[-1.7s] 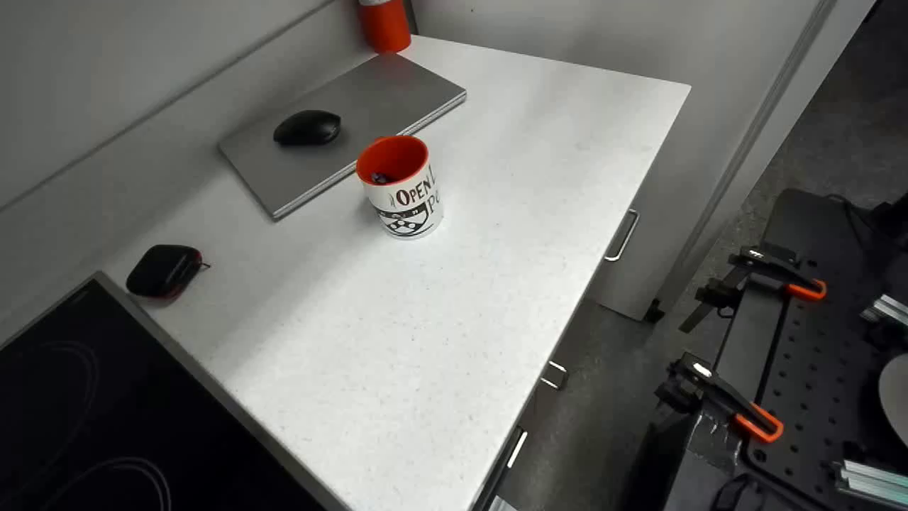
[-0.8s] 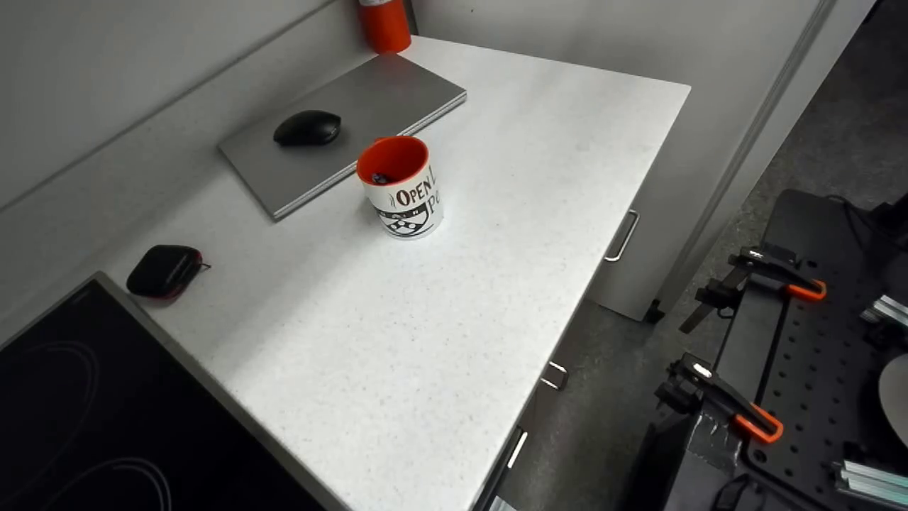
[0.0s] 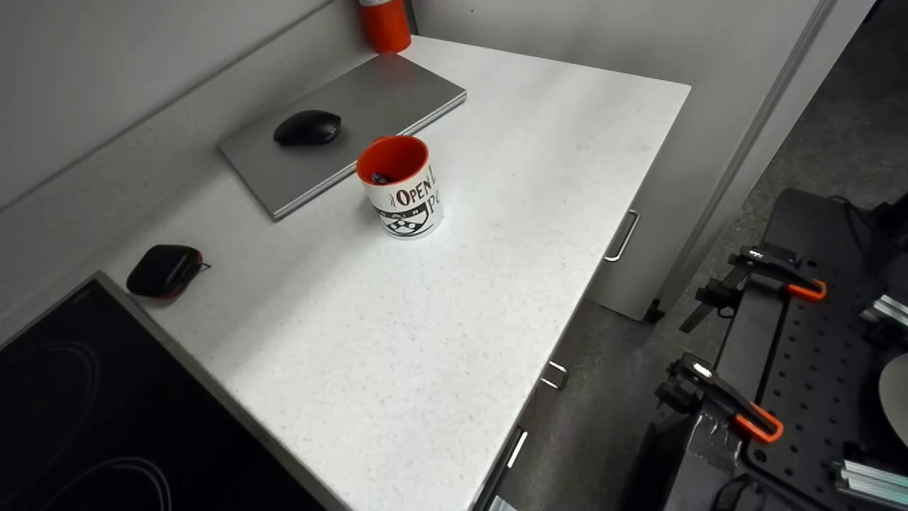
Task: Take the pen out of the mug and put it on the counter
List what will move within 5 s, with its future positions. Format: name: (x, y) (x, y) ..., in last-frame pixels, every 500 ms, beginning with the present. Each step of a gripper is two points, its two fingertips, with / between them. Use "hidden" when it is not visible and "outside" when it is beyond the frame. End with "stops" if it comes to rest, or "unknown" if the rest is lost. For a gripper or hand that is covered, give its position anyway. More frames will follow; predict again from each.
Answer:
gripper: outside outside outside outside outside outside (500, 13)/(468, 56) (441, 85)/(414, 143) (435, 87)/(409, 146) (426, 102)/(401, 165) (413, 128)/(394, 196)

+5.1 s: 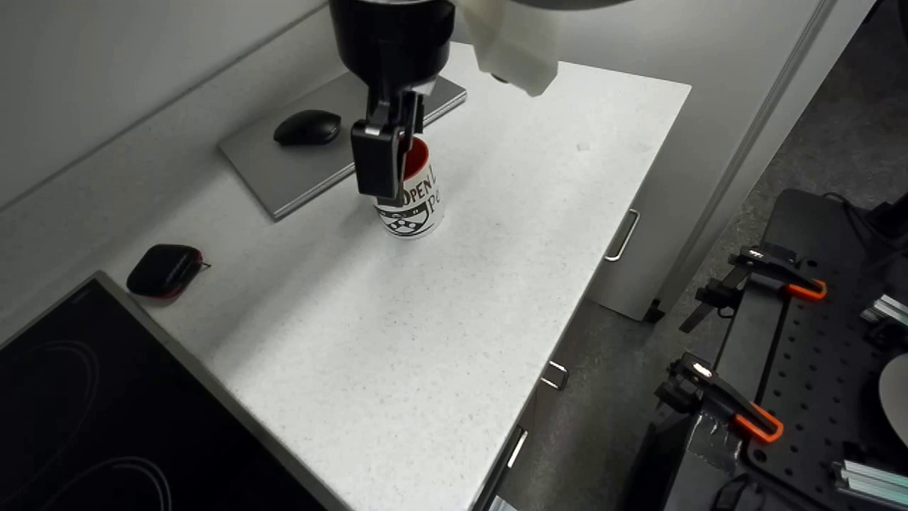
black pen: hidden hidden hidden (393, 192) (386, 181) (386, 98) (441, 45) (516, 93) (516, 124) (499, 123) (494, 123)
gripper: (410, 131)/(391, 199) (399, 136)/(380, 203) (393, 153)/(379, 202) (381, 167)/(377, 181) (366, 150)/(363, 158) (371, 51)/(367, 60) outside (524, 62)/(520, 71) (500, 96)/(496, 104) (474, 90)/(470, 96) (469, 96)/(465, 102)

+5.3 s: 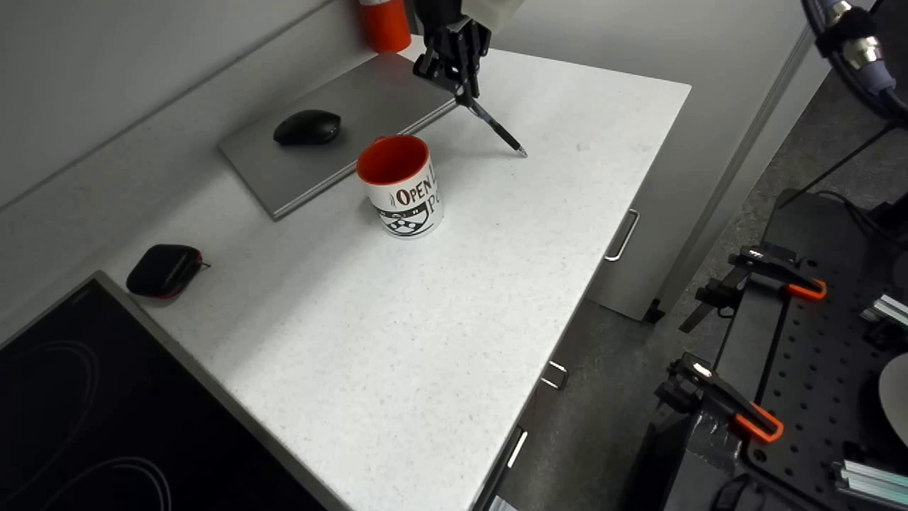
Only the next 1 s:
gripper: (469, 96)/(465, 102) (475, 87)/(459, 109) (483, 68)/(448, 114)

